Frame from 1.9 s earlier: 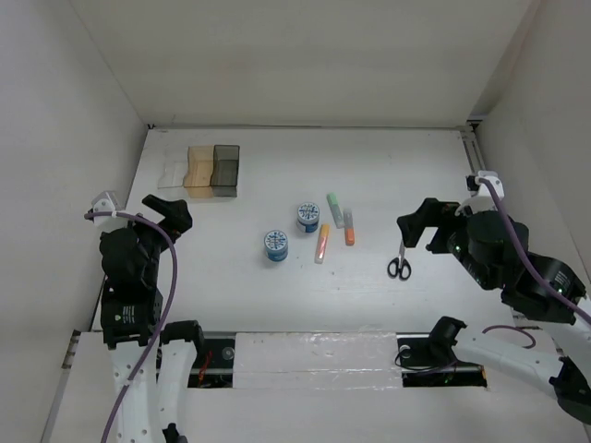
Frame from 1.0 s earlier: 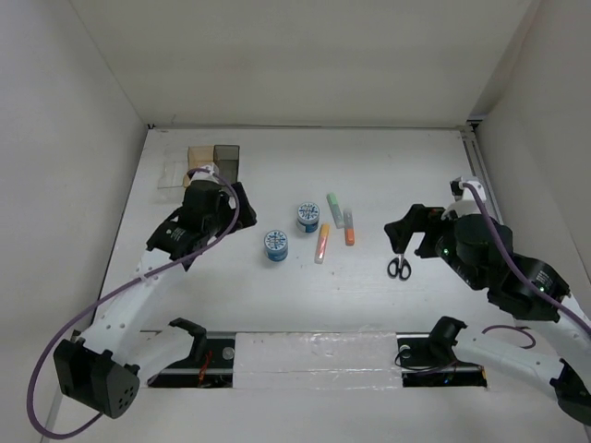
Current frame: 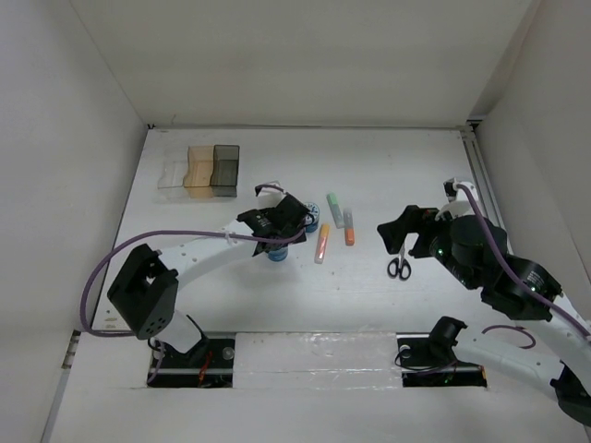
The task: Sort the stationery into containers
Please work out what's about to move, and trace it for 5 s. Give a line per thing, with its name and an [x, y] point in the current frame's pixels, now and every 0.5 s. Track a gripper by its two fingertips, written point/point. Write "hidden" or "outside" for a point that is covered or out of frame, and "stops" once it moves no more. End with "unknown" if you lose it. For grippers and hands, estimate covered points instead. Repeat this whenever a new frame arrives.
blue jar with patterned lid: [276, 246] [272, 246] [274, 246] [273, 246] [238, 194] [167, 141] [171, 143] [173, 151] [176, 158] stops
robot's left gripper: [260, 241]/[293, 234] [252, 247]/[283, 239] [262, 243]/[284, 237] [263, 242]/[282, 237] [237, 199]/[255, 190] [148, 137]/[160, 121] [160, 145]/[172, 131] [161, 148]/[174, 135] [166, 161]/[178, 148] [168, 161]/[180, 148] [166, 158]/[186, 138]
robot's right gripper: [380, 225]/[412, 223] [378, 229]/[411, 227] [377, 230]/[410, 228] [377, 230]/[410, 228] [380, 232]/[412, 229] [375, 235]/[406, 231] [371, 239]/[402, 233] stops

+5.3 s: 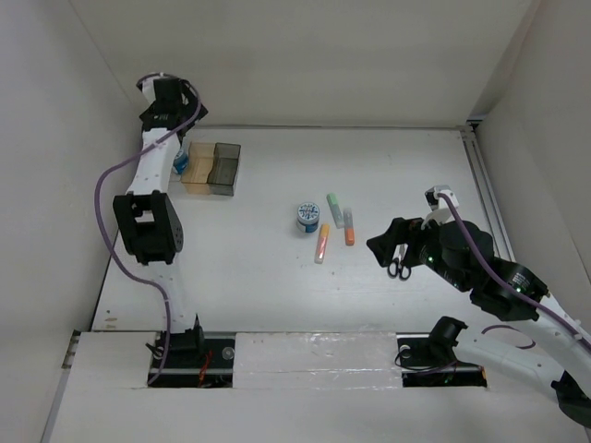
blue jar with patterned lid: [307, 217] [307, 217] [307, 217] [307, 217] [307, 217] [307, 217] [306, 217] [272, 179] [215, 140] [159, 153] [163, 164]
robot's left gripper: [174, 132]/[198, 112] [267, 172]/[301, 168] [286, 207]/[319, 209] [292, 218]/[323, 221] [293, 217]/[323, 219] [295, 212]/[321, 213] [300, 213]/[317, 213] [294, 211]/[313, 211] [207, 133]/[224, 123] [140, 158]/[154, 143] [159, 169]/[171, 155]
robot's right gripper: [368, 240]/[399, 234] [389, 232]/[420, 229] [391, 238]/[421, 234] [377, 239]/[408, 235] [374, 241]/[404, 236] [374, 241]/[404, 236] [375, 242]/[404, 238] [376, 242]/[405, 238] [372, 241]/[401, 236] [355, 244]/[383, 238] [354, 244]/[382, 238]

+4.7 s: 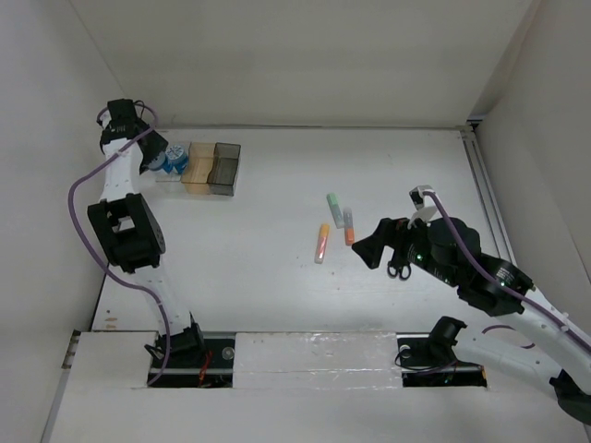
blue jar with patterned lid: [158, 162] [166, 165] [167, 168] [169, 176] stops
yellow-capped orange highlighter: [321, 243] [321, 243] [321, 243] [321, 243] [321, 243] [321, 243] [321, 243] [321, 243] [321, 243] [321, 243] [272, 192]
robot's left gripper: [149, 165]/[162, 151] [160, 170]/[173, 156] [158, 173]/[171, 159] [160, 177]/[173, 163] [151, 166]/[172, 143] [231, 132]/[264, 118] [300, 241]/[335, 243] [299, 247]/[332, 249] [302, 245]/[333, 248] [316, 240]/[328, 241] [292, 221]/[296, 221]
robot's right gripper: [354, 244]/[382, 238] [354, 244]/[382, 237] [355, 245]/[383, 237] [355, 245]/[383, 238] [354, 246]/[381, 238] [365, 236]/[395, 231] [400, 228]/[431, 227] [392, 237]/[423, 234] [385, 244]/[415, 240] [385, 245]/[415, 240] [381, 244]/[410, 240]

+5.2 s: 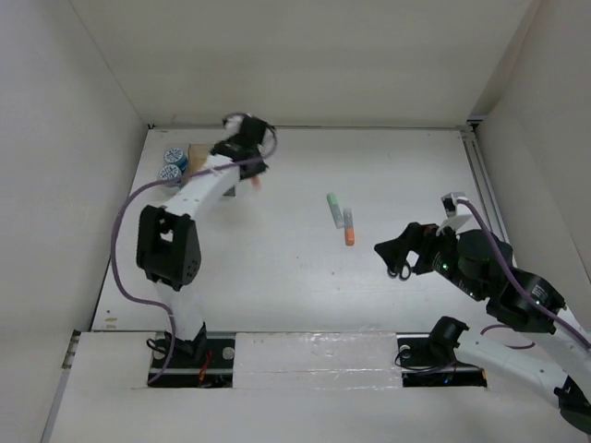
yellow-capped orange highlighter: [253, 173] [194, 127] [198, 152] [199, 165] [202, 170] [205, 174] stops
green highlighter: [335, 210] [335, 210] [335, 210] [335, 210] [335, 210] [335, 210] [335, 210] [335, 210] [335, 210] [331, 211] [321, 207]
robot's left gripper: [252, 173]/[256, 171] [183, 132]/[187, 129] [196, 153]/[200, 151] [197, 164]/[201, 162] [189, 168]/[206, 159] [200, 150]/[229, 137] [299, 193]/[330, 189] [314, 204]/[343, 197] [317, 203]/[340, 197] [317, 202]/[327, 200] [320, 201]/[323, 200]
robot's right gripper: [376, 245]/[405, 240] [361, 245]/[388, 240] [355, 245]/[383, 239] [354, 247]/[381, 240] [354, 247]/[381, 241] [356, 245]/[384, 239] [380, 236]/[409, 234] [379, 239]/[407, 237] [371, 247]/[399, 243] stops

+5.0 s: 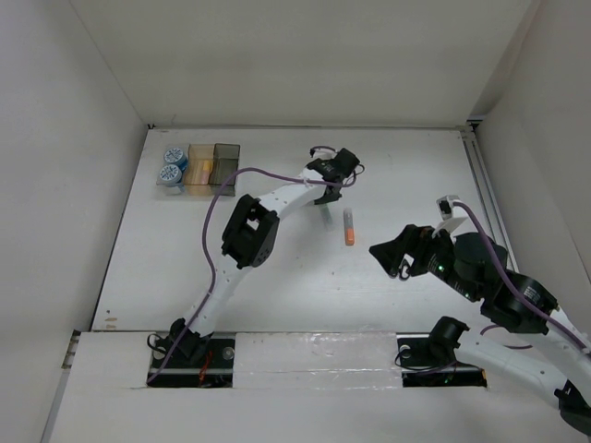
green highlighter: [325, 211] [279, 174] [215, 153] [200, 155] [189, 155] [198, 166] [198, 174] hidden [198, 174] stops
orange-capped grey highlighter: [348, 227] [348, 227] [348, 227] [348, 227] [348, 227] [348, 227] [348, 227] [348, 227] [348, 227] [348, 227] [335, 221]
robot's left gripper: [320, 201]/[324, 200] [271, 154]/[275, 154] [194, 136]/[198, 135] [193, 140]/[197, 140] [187, 141]/[191, 141] [191, 151]/[202, 150] [193, 141]/[223, 137] [270, 154]/[301, 151] [328, 221]/[359, 223] [331, 219]/[361, 219] [341, 222]/[344, 222]
robot's right gripper: [371, 247]/[398, 243] [374, 247]/[400, 243] [366, 251]/[392, 245] [365, 255]/[390, 248] [359, 256]/[385, 247] [357, 254]/[382, 245] [356, 254]/[383, 245] [380, 227]/[411, 223] [389, 229]/[420, 226] [392, 230]/[423, 226] [394, 232]/[424, 228]

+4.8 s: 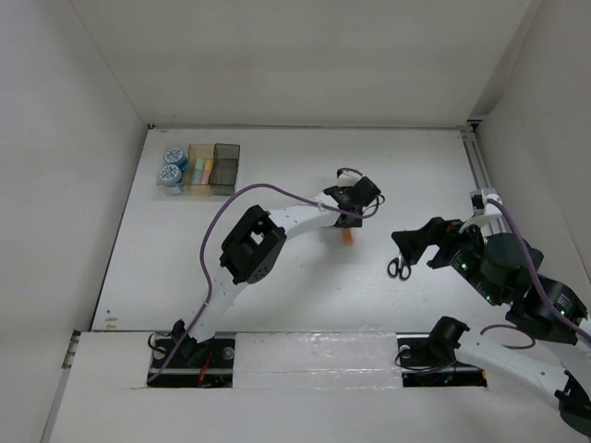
orange-capped grey highlighter: [345, 227] [318, 212] [238, 148] [199, 141] [203, 166] [203, 172] [203, 175] hidden [203, 175] stops
robot's left gripper: [335, 222]/[349, 222] [326, 217]/[330, 218] [236, 140]/[240, 141] [197, 129]/[202, 129] [202, 153]/[205, 153] [191, 161]/[208, 160] [201, 112]/[234, 108] [220, 149]/[251, 142] [202, 208]/[235, 199] [200, 211]/[233, 203] [199, 211]/[232, 203]
robot's right gripper: [394, 232]/[424, 228] [394, 233]/[425, 229] [383, 241]/[412, 234] [373, 249]/[400, 240] [370, 253]/[398, 244] [369, 253]/[396, 244] [359, 247]/[387, 240] [368, 233]/[400, 239] [396, 248]/[422, 269] [405, 266]/[428, 290] [404, 271]/[425, 291]

